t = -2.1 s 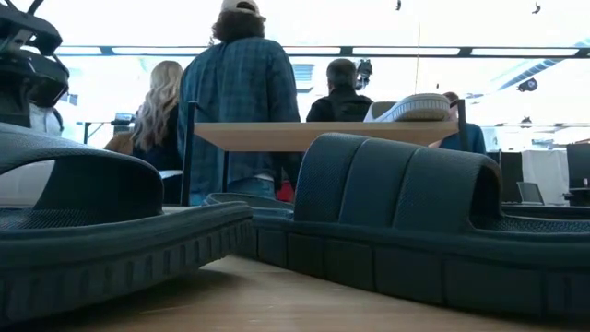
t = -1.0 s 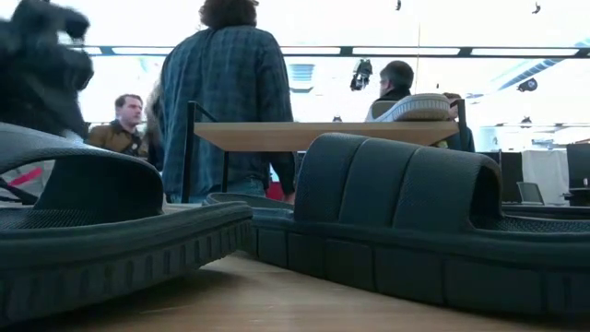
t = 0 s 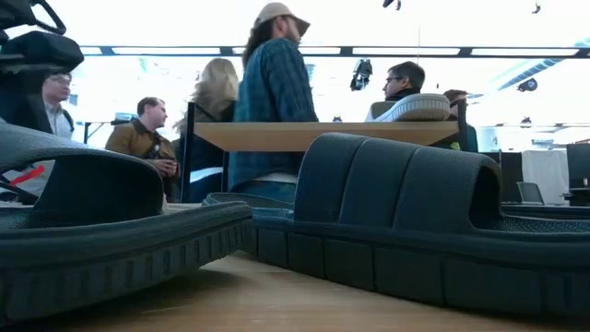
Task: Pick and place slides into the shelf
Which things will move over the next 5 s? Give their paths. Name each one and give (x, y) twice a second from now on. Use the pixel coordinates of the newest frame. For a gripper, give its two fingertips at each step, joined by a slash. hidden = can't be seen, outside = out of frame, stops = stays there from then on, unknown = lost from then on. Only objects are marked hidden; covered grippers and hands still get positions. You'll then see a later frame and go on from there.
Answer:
dark slide with ribbed sole: (111, 226) (134, 203) (138, 221) stops
white slide: (41, 188) hidden hidden hidden hidden hidden hidden hidden (124, 201) (136, 200) (160, 198)
robot's left gripper: (55, 149)/(30, 159) (90, 168)/(76, 183) (81, 183)/(64, 198) (71, 185)/(49, 201) (59, 168)/(36, 181) (78, 166)/(59, 179) (64, 174)/(42, 186) (76, 174)/(56, 186) (109, 168)/(96, 180) (136, 172)/(124, 186) (163, 183)/(162, 186)

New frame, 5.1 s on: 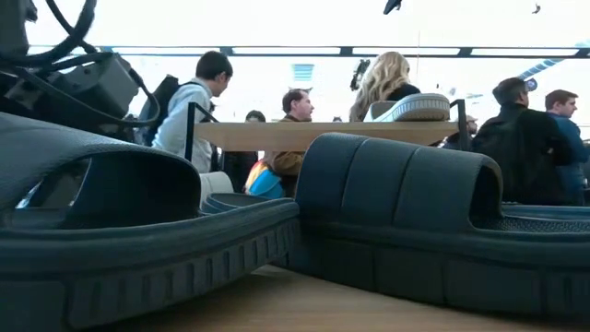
white slide: (166, 197) (174, 177) (183, 157) (194, 171) (189, 182) (188, 184) (188, 184) (188, 184) (189, 184) (190, 184) (239, 127)
robot's left gripper: (168, 179)/(168, 180) (177, 137)/(177, 137) (163, 70)/(163, 70) (160, 147)/(156, 152) (122, 160)/(92, 172) (48, 100)/(66, 65) outside outside/(6, 171) (15, 217)/(47, 203) (25, 221)/(55, 210) (26, 192)/(48, 183)
robot's right gripper: (361, 1)/(385, 14) outside/(384, 13) outside/(385, 7) outside/(386, 11) outside/(387, 9) outside outside/(298, 41) (184, 98)/(222, 145) (166, 125)/(204, 162) (187, 160)/(198, 169) (200, 63)/(201, 64)

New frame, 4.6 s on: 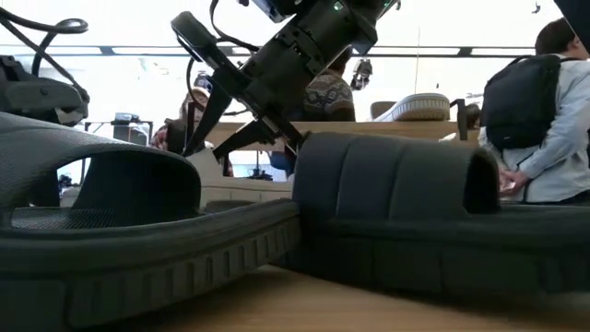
dark slide with grooved strap: (415, 219) (422, 224) (430, 228) stops
white slide: (190, 184) (251, 113) (312, 42) (324, 56) (324, 91) (321, 105) (318, 110) stops
robot's left gripper: (27, 217)/(55, 205) (29, 185)/(50, 175) (44, 177)/(65, 166) (42, 175)/(64, 162) (43, 170)/(65, 156) (46, 167)/(65, 152) (77, 137)/(95, 116) (190, 55)/(194, 41) (246, 69)/(246, 69) (268, 98)/(268, 98) (267, 116)/(267, 116)
robot's right gripper: (190, 160)/(195, 165) (218, 22)/(219, 23) outside (295, 42)/(295, 43) (298, 68)/(298, 69) (300, 67)/(303, 84) (301, 27)/(309, 45) outside outside outside outside

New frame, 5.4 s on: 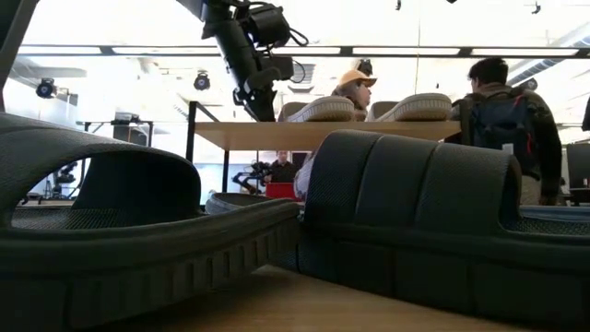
white slide: (316, 110) (313, 111) (318, 110) (318, 110) (320, 110) (324, 111) (329, 112) (333, 111) (333, 111) (340, 111) (347, 111)
white slide: (410, 109) (410, 109) (410, 109) (410, 109) (412, 109) (416, 109) (421, 110) (425, 109) stops
wooden shelf with black frame: (327, 152) (327, 152) (327, 152) (327, 152) (330, 152) (335, 153) (341, 154) (345, 153) stops
robot's left gripper: (271, 125)/(271, 125) (271, 125)/(271, 125) (270, 127)/(270, 127) (264, 132)/(264, 132) (271, 133)/(271, 133) (266, 124)/(266, 124) (281, 132)/(281, 132) (277, 128)/(277, 128) (282, 120)/(282, 120) (295, 117)/(295, 117) (312, 121)/(312, 121)
robot's right gripper: (448, 2)/(448, 2) (448, 5)/(449, 5) (449, 6)/(449, 6) (449, 6)/(449, 6) (449, 8)/(449, 8) (451, 12)/(451, 12) (454, 11)/(454, 11) (454, 11)/(454, 11) (457, 9)/(457, 9) (457, 12)/(457, 12) (459, 14)/(459, 14)

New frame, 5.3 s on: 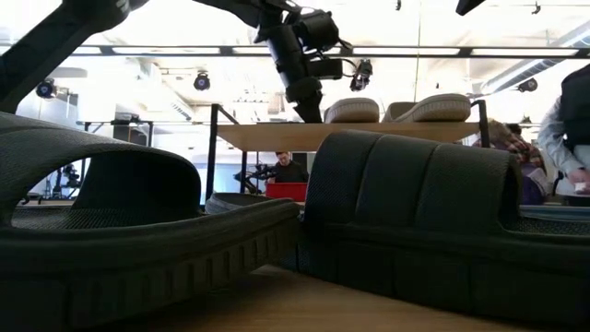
white slide: (351, 111) (358, 111) (365, 111) (367, 111) (367, 111) (367, 111) (367, 111) (367, 111) (367, 111) (367, 111) (361, 111)
robot's left gripper: (318, 126)/(318, 126) (327, 122)/(327, 122) (311, 119)/(311, 119) (316, 67)/(316, 67) (292, 49)/(292, 49) (284, 19)/(284, 19) (233, 38)/(233, 38) (221, 58)/(221, 58) (209, 71)/(209, 71) (206, 108)/(206, 108) (205, 123)/(205, 123)
robot's right gripper: (459, 14)/(459, 14) (460, 17)/(460, 17) (468, 20)/(468, 20) (483, 19)/(483, 19) (507, 13)/(507, 13) (513, 15)/(513, 15) (493, 31)/(493, 31) (486, 68)/(486, 68) (476, 112)/(476, 112) (469, 130)/(469, 130) (441, 129)/(441, 129)

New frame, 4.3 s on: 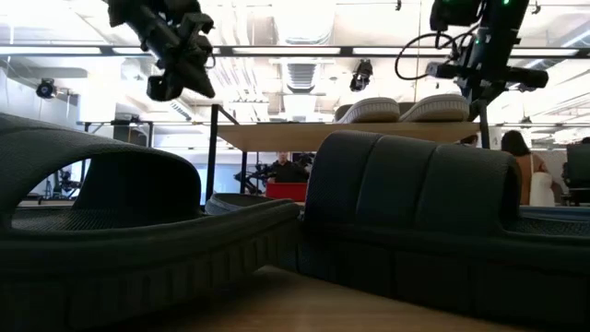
white slide: (367, 111) (367, 111) (352, 111) (347, 110) (342, 109) (341, 108) (343, 107) (344, 107) stops
white slide: (431, 109) (431, 109) (414, 109) (409, 108) (405, 107) (405, 106) (407, 106) (409, 105) stops
wooden shelf with black frame: (348, 153) (348, 153) (331, 153) (326, 153) (320, 152) (319, 152) (320, 151) stops
robot's left gripper: (208, 90)/(208, 90) (206, 120)/(206, 120) (195, 122)/(195, 122) (186, 116)/(186, 116) (170, 106)/(170, 106) (185, 111)/(185, 111) (169, 96)/(169, 96) (167, 106)/(167, 106) (179, 100)/(179, 100) (148, 100)/(148, 100) (141, 92)/(141, 92)
robot's right gripper: (467, 123)/(467, 123) (447, 129)/(447, 129) (436, 139)/(436, 139) (431, 133)/(432, 133) (452, 118)/(452, 118) (454, 119)/(454, 119) (455, 119)/(455, 119) (458, 119)/(458, 119) (466, 121)/(466, 121) stops

